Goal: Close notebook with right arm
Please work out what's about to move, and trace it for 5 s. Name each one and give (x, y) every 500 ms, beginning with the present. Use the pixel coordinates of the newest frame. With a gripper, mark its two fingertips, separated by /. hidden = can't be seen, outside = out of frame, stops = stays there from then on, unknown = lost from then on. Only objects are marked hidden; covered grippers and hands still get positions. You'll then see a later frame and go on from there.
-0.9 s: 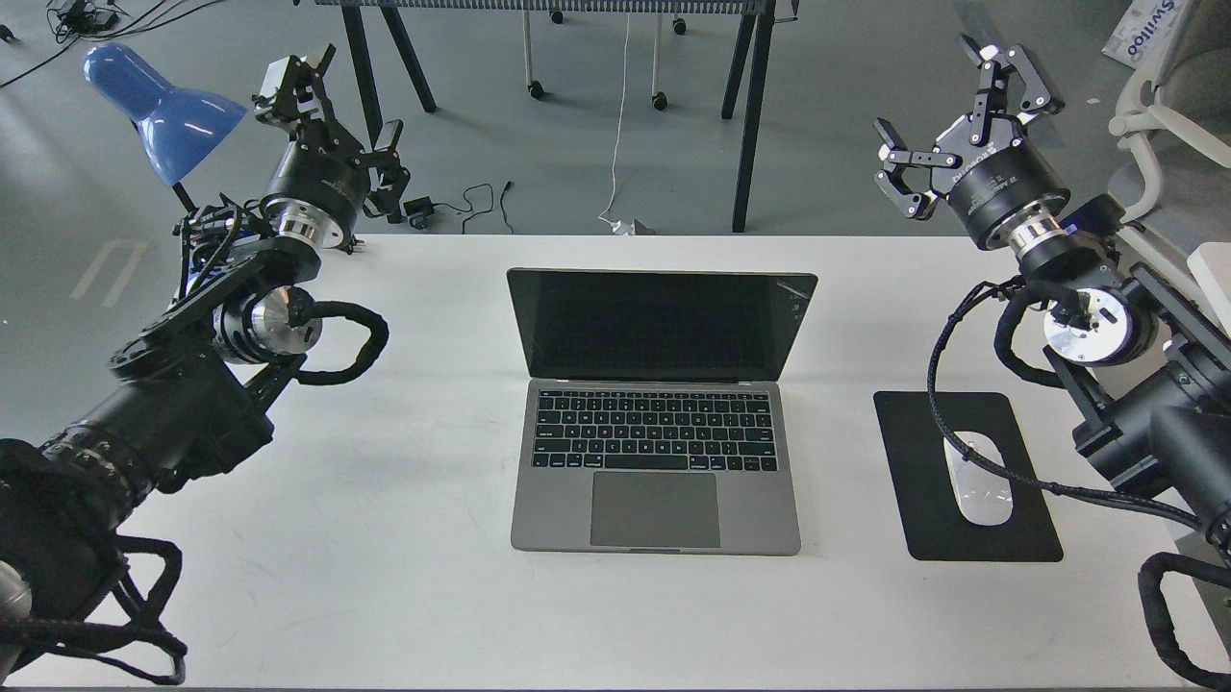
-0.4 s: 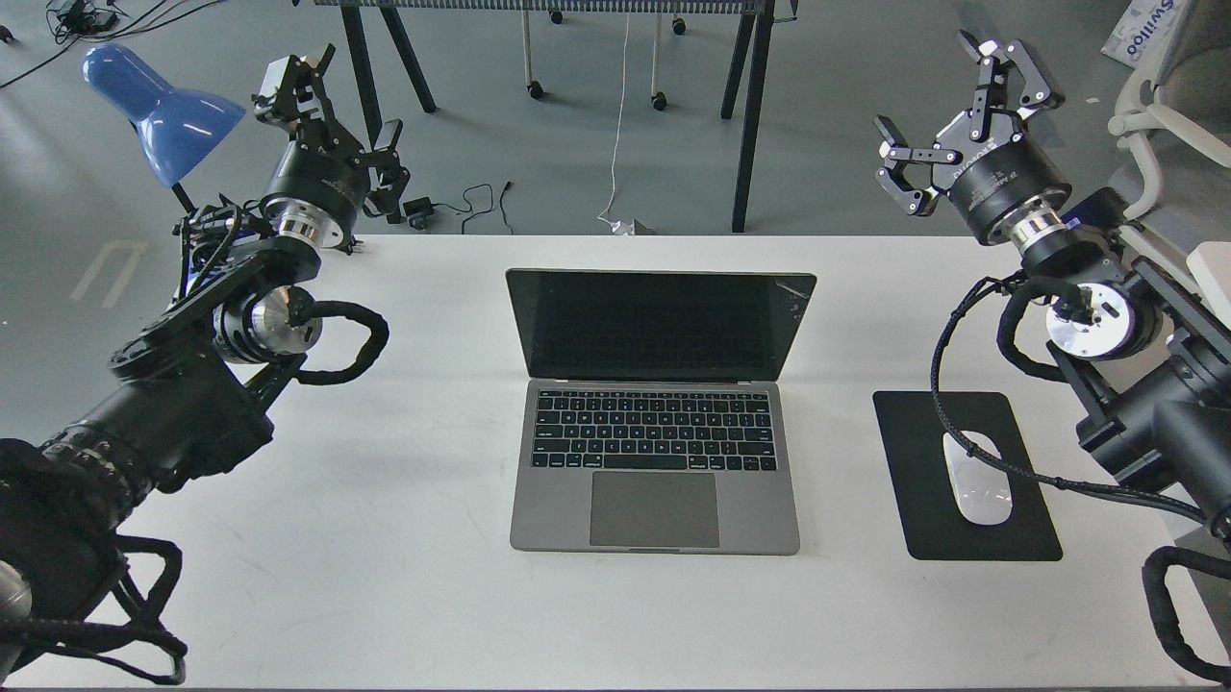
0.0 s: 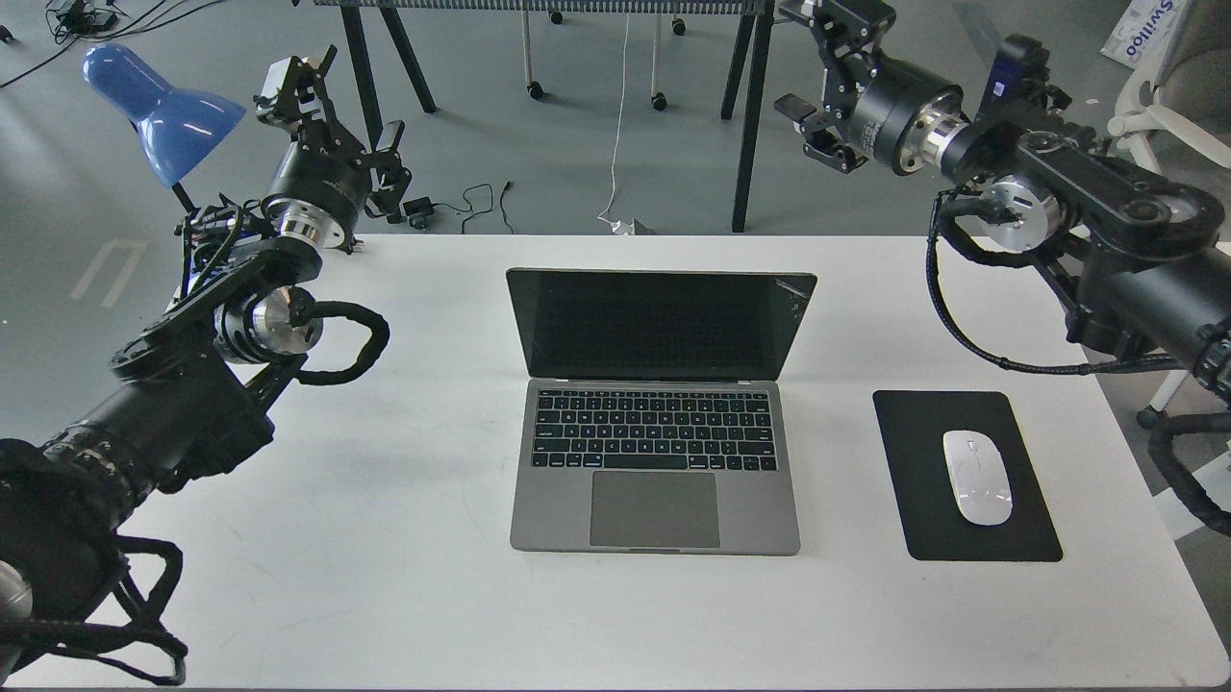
grey laptop: (658, 411) (658, 411) (658, 414) (658, 429) (658, 463) stops
robot's right gripper: (789, 4)/(783, 94) (655, 131)/(694, 191) (630, 157)/(673, 214) (624, 253)/(673, 299) (637, 357)/(689, 396) (658, 444)/(711, 479) (649, 338)/(699, 378) outside/(796, 81) (945, 6)/(863, 83) (967, 18)/(875, 86) (974, 11)/(881, 79)

